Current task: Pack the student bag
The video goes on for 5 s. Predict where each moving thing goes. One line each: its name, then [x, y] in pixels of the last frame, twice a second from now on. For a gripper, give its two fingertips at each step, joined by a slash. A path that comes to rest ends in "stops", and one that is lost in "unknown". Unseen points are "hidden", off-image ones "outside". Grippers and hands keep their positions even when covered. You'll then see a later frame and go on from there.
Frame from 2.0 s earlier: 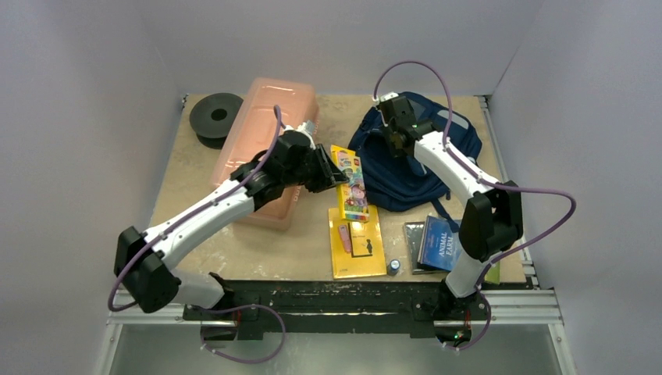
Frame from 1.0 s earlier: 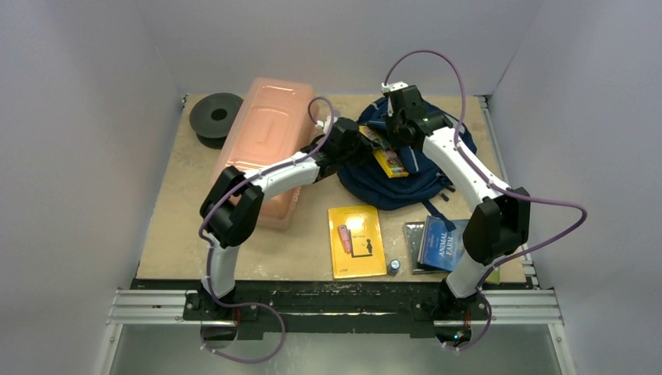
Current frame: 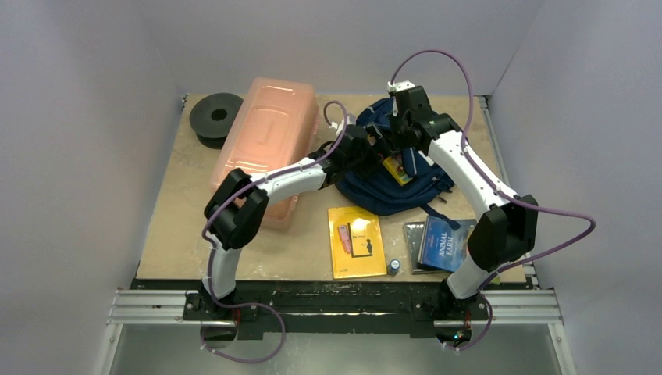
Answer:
navy blue backpack: [396, 160] [402, 160] [407, 160] [409, 161] [409, 162] [410, 164] [410, 164] [410, 165] [410, 167] stops
yellow colored pencil box: [388, 162] [390, 165] [393, 169] [394, 169] [397, 172] [398, 174] [398, 175] [398, 177] [397, 179] hidden hidden
robot's left gripper: [379, 166]/[399, 150] [337, 150]/[360, 147] [347, 134]/[363, 127] [352, 135]/[369, 133] [358, 139]/[365, 154] [361, 143]/[364, 159] [368, 132]/[370, 152] [378, 142]/[378, 153] [376, 152]/[376, 155] [370, 155]/[371, 160] [362, 163]/[363, 170]
robot's right gripper: [401, 140]/[401, 140] [400, 144]/[400, 144] [404, 157]/[404, 157] [407, 158]/[407, 158] [409, 161]/[409, 161] [411, 169]/[411, 169] [410, 169]/[410, 169] [409, 171]/[409, 171] [408, 172]/[408, 172] [373, 172]/[393, 172] [380, 144]/[398, 156]

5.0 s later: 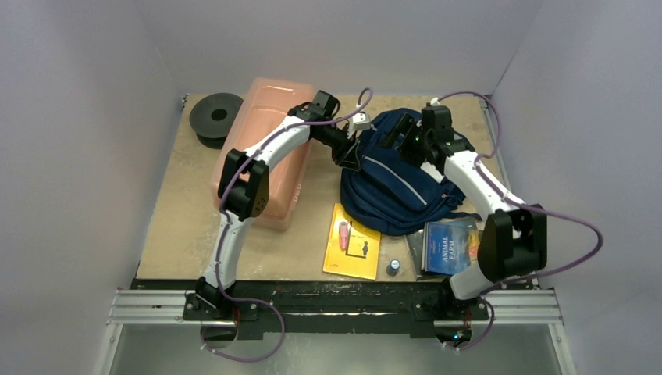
robot's left gripper: [362, 163]/[363, 170] [359, 154]/[361, 165] [357, 113]/[365, 120] [338, 130]/[349, 128] [315, 163]/[327, 161] [316, 178]/[327, 178] [314, 181]/[327, 181] [322, 182]/[335, 180] [348, 177]/[358, 175] [348, 182]/[361, 178] [355, 179]/[355, 179]
robot's right gripper: [380, 144]/[398, 156] [376, 140]/[398, 155] [369, 149]/[392, 157] [362, 146]/[386, 144] [346, 154]/[359, 143] [351, 162]/[357, 155] [351, 163]/[352, 163] [357, 145]/[357, 145] [360, 134]/[360, 134] [361, 132]/[361, 132] [353, 141]/[353, 141]

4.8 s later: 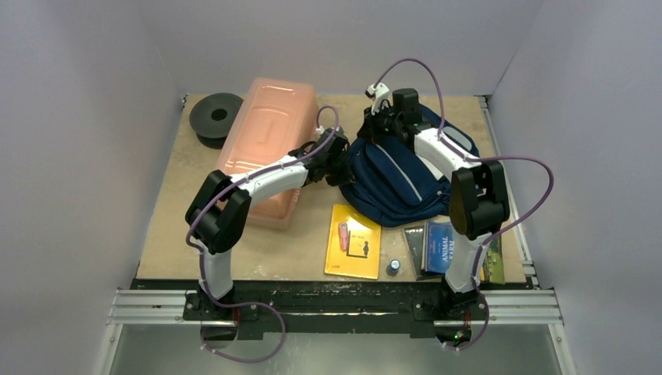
robot's left gripper: [354, 181]/[354, 181] [355, 179]/[355, 179] [352, 175]/[352, 175] [351, 172]/[351, 172] [353, 170]/[353, 170] [351, 162]/[351, 162] [354, 163]/[354, 163] [355, 166]/[355, 166] [355, 167]/[355, 167] [351, 169]/[351, 169] [351, 171]/[351, 171]
robot's right gripper: [358, 134]/[358, 134] [352, 147]/[352, 147] [354, 147]/[354, 147] [347, 152]/[347, 152] [354, 154]/[356, 151] [356, 170]/[362, 169] [358, 139]/[370, 161] [354, 140]/[362, 158] [356, 139]/[364, 157] [356, 151]/[358, 155] [359, 161]/[359, 161]

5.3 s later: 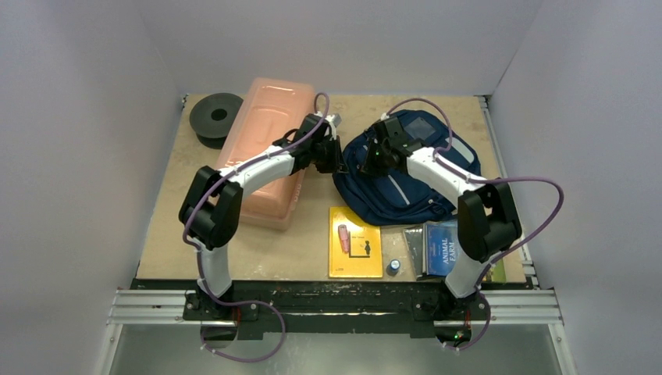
navy blue backpack: [407, 168] [406, 165] [396, 156] [383, 145] [388, 143] [388, 143] [388, 143] [388, 142] [386, 146] [383, 156] [381, 160]
robot's left gripper: [348, 170]/[348, 170] [347, 159]/[347, 159] [340, 130]/[340, 130] [327, 127]/[327, 127] [332, 116]/[332, 116] [371, 140]/[381, 143] [372, 157]/[381, 157] [370, 159]/[380, 159] [367, 161]/[377, 161] [369, 162]/[377, 161] [376, 157]/[383, 156]
robot's right gripper: [360, 174]/[360, 174] [374, 183]/[374, 183] [382, 187]/[382, 187] [392, 188]/[392, 188] [399, 166]/[422, 171] [413, 128]/[432, 140] [425, 129]/[433, 133] [419, 119]/[433, 125] [415, 143]/[415, 143] [414, 152]/[414, 152] [384, 167]/[384, 167]

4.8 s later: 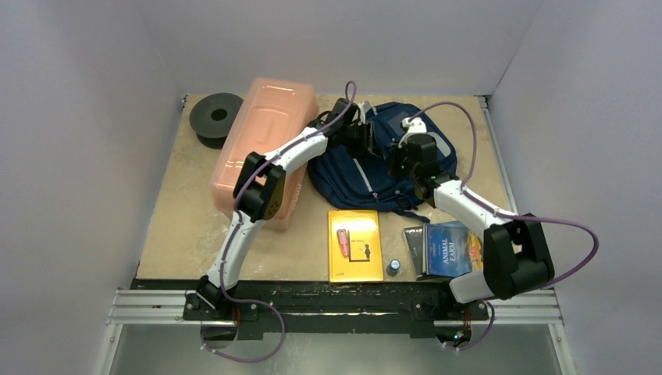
blue glue stick: [393, 267] [393, 267] [393, 267] [393, 267] [393, 267] [393, 267] [391, 250] [395, 199] [399, 162] [385, 162] [380, 164]
robot's left gripper: [375, 158]/[382, 157] [367, 162]/[375, 159] [382, 157]/[389, 154] [379, 170]/[385, 168] [379, 170]/[385, 168] [379, 170]/[385, 168] [379, 170]/[384, 168] [377, 171]/[382, 169] [376, 171]/[382, 169] [370, 170]/[377, 169] [360, 150]/[371, 154]
robot's right gripper: [388, 161]/[388, 161] [382, 169]/[382, 169] [378, 173]/[379, 173] [376, 184]/[396, 186] [373, 243]/[400, 244] [381, 268]/[402, 266] [387, 258]/[393, 258] [403, 163]/[409, 164] [398, 159]/[404, 160] [380, 158]/[385, 160] [379, 159]/[382, 162]

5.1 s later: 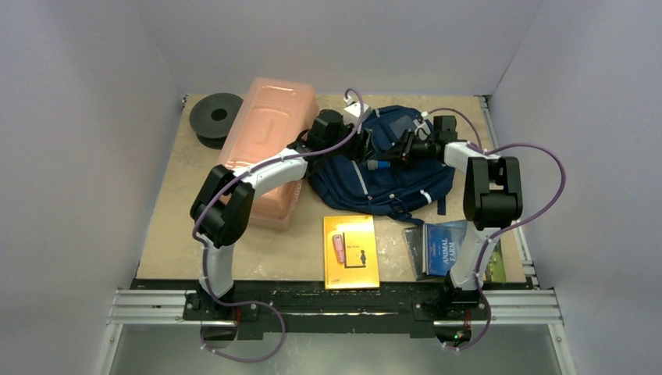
blue glue stick: [379, 165] [378, 168] [378, 168] [378, 168] [378, 166] [382, 160] [397, 137] [391, 155] hidden hidden hidden
robot's left gripper: [365, 144]/[376, 151] [368, 163]/[374, 173] [371, 166]/[375, 174] [370, 165]/[374, 173] [371, 165]/[374, 171] [373, 164]/[378, 169] [392, 139]/[397, 141] [384, 164]/[390, 163] [382, 166]/[387, 164] [379, 168]/[385, 165] [377, 169]/[382, 165]
robot's right gripper: [380, 161]/[382, 164] [378, 164]/[380, 167] [378, 164]/[379, 168] [377, 163]/[379, 167] [378, 161]/[379, 165] [383, 148]/[390, 158] [386, 173]/[387, 174] [394, 156]/[416, 160] [401, 167]/[429, 162] [397, 171]/[415, 165] [397, 173]/[421, 165]

